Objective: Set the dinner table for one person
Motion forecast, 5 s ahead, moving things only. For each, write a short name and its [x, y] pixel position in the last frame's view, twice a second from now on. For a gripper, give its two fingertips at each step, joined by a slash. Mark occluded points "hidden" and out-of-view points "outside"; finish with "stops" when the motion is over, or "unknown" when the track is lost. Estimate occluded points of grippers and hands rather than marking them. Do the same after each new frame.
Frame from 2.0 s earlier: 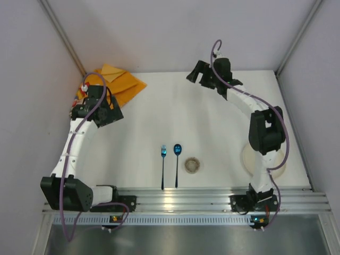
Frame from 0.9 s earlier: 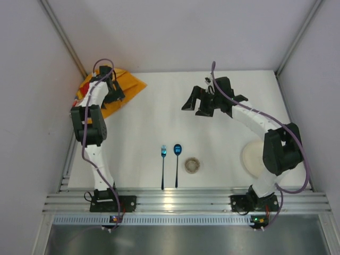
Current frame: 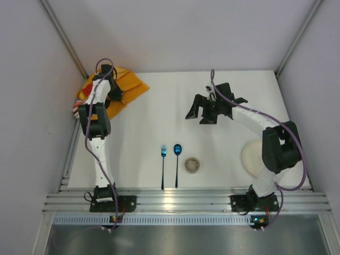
orange Mickey Mouse placemat: [109, 94] [166, 103] [173, 104] [173, 104] [173, 104] [173, 104] [174, 102] [179, 91] [184, 84] [188, 83] [185, 59]
robot's left gripper: [122, 101]/[122, 101] [184, 96]/[196, 86] [144, 81]/[157, 71] [128, 124]/[144, 119] [128, 130]/[142, 124] [138, 127]/[139, 127] [140, 116]/[140, 116] [132, 92]/[132, 92] [117, 73]/[117, 73] [122, 53]/[122, 53] [119, 44]/[119, 44]
robot's right gripper: [187, 117]/[200, 122] [190, 117]/[203, 122] [203, 103]/[216, 110] [209, 113]/[222, 122] [199, 122]/[208, 128] [197, 127]/[198, 127] [200, 120]/[200, 120] [222, 86]/[222, 86] [246, 61]/[246, 62] [245, 53]/[245, 54] [249, 40]/[249, 40]

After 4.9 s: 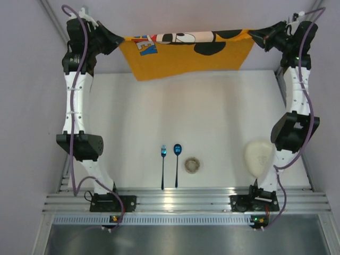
orange Mickey Mouse placemat: [186, 54] [181, 94] [182, 110] [182, 114] [182, 115] [182, 115] [182, 115] [183, 113] [182, 114] stops
robot's left gripper: [122, 39]/[122, 39] [126, 107]/[126, 107] [132, 135]/[132, 135] [122, 139]/[136, 128] [122, 125]/[135, 115] [128, 123]/[140, 114] [130, 119]/[141, 110] [129, 113]/[140, 104] [129, 108]/[140, 100] [126, 113]/[138, 105] [119, 115]/[133, 106]
robot's right gripper: [249, 33]/[249, 33] [235, 100]/[236, 100] [231, 124]/[231, 125] [231, 126]/[238, 137] [237, 110]/[242, 115] [225, 114]/[226, 114] [221, 112]/[221, 112] [219, 105]/[219, 105] [215, 107]/[215, 108] [216, 112]/[216, 112] [211, 95]/[218, 102]

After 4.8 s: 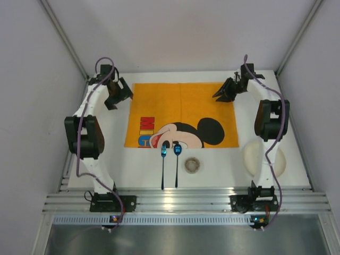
blue fork: [163, 166] [163, 166] [163, 166] [164, 166] [164, 159] [155, 134] [148, 118] [146, 119] stops
robot's left gripper: [117, 108]/[132, 99] [154, 143]/[168, 142] [157, 159]/[165, 159] [163, 159]/[165, 159] [164, 158]/[164, 158] [156, 117]/[156, 117] [149, 109]/[149, 109] [145, 109]/[145, 109] [138, 111]/[149, 111] [134, 106]/[149, 104] [134, 124]/[148, 121]
robot's right gripper: [213, 98]/[215, 101] [219, 107]/[232, 116] [223, 130]/[238, 139] [224, 131]/[239, 140] [224, 132]/[238, 141] [222, 132]/[238, 141] [222, 132]/[237, 140] [220, 132]/[236, 140] [219, 131]/[234, 139] [227, 134]/[245, 141] [240, 145]/[257, 153]

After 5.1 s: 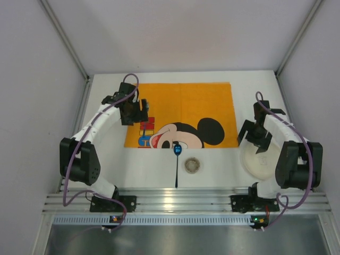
cream plate: [264, 159] [263, 159] [260, 155] [225, 135] [193, 117] [182, 113] [173, 112] stops
robot's left gripper: [133, 124]/[148, 122] [133, 124]/[147, 121] [133, 124]/[147, 121] [129, 123]/[146, 121] [120, 128]/[139, 124] [113, 136]/[133, 132] [107, 141]/[127, 136] [104, 142]/[124, 135] [103, 143]/[123, 136] [108, 144]/[128, 138] [113, 141]/[133, 136]
robot's right gripper: [240, 145]/[257, 152] [244, 149]/[251, 152] [249, 152]/[249, 152] [228, 100]/[228, 100] [176, 117]/[176, 117] [164, 111]/[165, 111] [154, 112]/[157, 112] [148, 113]/[161, 113] [152, 100]/[169, 98] [177, 131]/[195, 128] [189, 159]/[202, 158]

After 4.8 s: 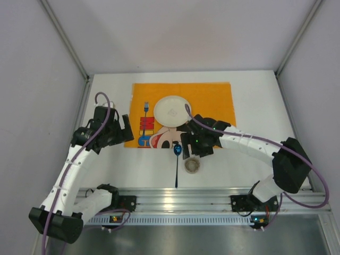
small beige cup: [192, 165] [192, 165] [193, 163] [203, 142] [213, 110] [213, 98] stops
robot's right gripper: [184, 157]/[199, 156] [195, 161]/[203, 160] [199, 164]/[199, 164] [202, 143]/[203, 143] [217, 114]/[218, 114] [218, 99]/[219, 99] [220, 102]/[221, 102] [215, 93]/[225, 97] [180, 125]/[193, 124] [176, 160]/[182, 159] [176, 162]/[179, 161]

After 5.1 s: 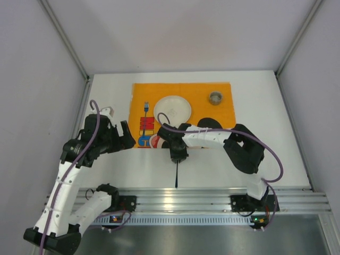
blue spoon: [177, 165] [179, 164] [188, 145] [199, 126] [204, 119] stops
robot's left gripper: [116, 146]/[135, 142] [116, 146]/[135, 142] [116, 146]/[135, 142] [117, 144]/[136, 139] [121, 140]/[139, 134] [122, 130]/[141, 125] [124, 124]/[143, 118] stops
robot's right gripper: [176, 161]/[179, 161] [178, 161]/[179, 161] [188, 138]/[188, 138] [202, 114]/[202, 114] [204, 113]/[204, 113] [198, 110]/[210, 110] [198, 98]/[213, 98] [201, 96]/[219, 95] [198, 95]/[216, 94] [196, 97]/[214, 94] [195, 98]/[212, 96]

